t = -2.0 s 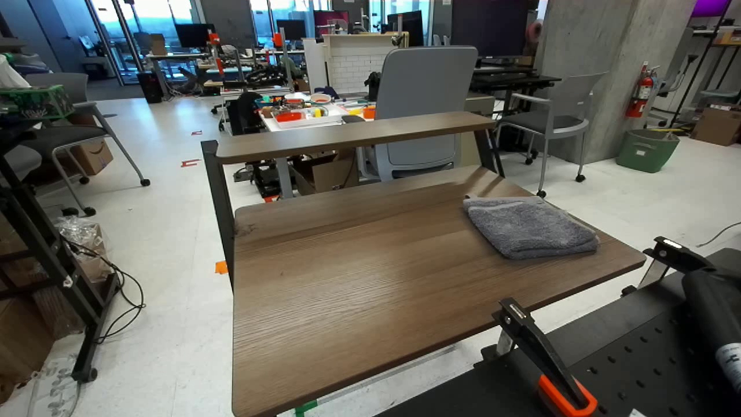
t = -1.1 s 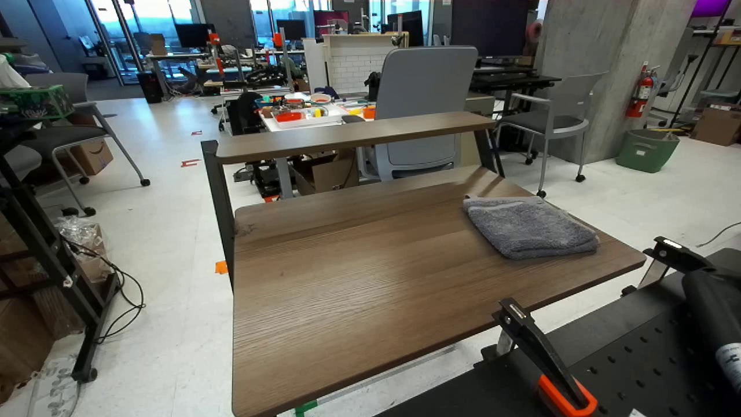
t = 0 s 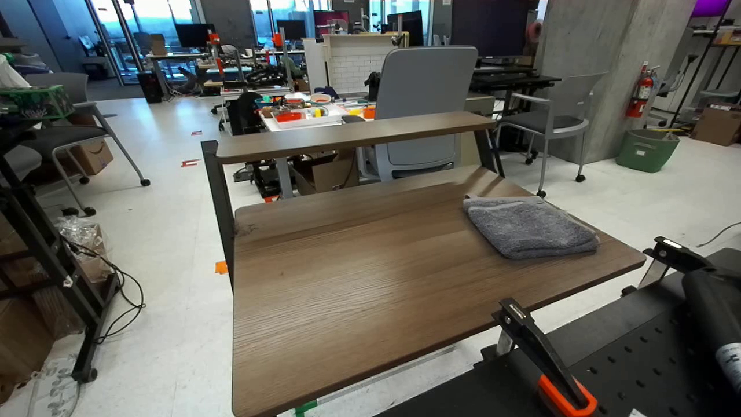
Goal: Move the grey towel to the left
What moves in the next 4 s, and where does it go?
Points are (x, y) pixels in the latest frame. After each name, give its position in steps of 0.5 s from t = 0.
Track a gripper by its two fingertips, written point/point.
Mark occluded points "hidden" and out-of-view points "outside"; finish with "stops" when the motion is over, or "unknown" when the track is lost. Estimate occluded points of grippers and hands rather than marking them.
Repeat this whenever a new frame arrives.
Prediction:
folded grey towel: (530, 227) (530, 227) (530, 227) (530, 227) (529, 227) (520, 226) (468, 228) (420, 237) (408, 239)
gripper: outside outside (685, 56)/(626, 57) (634, 158)/(581, 162) (586, 209)/(538, 213) (546, 226)/(502, 231) (494, 228)/(452, 236) (447, 234)/(405, 247) (433, 217)/(391, 234)

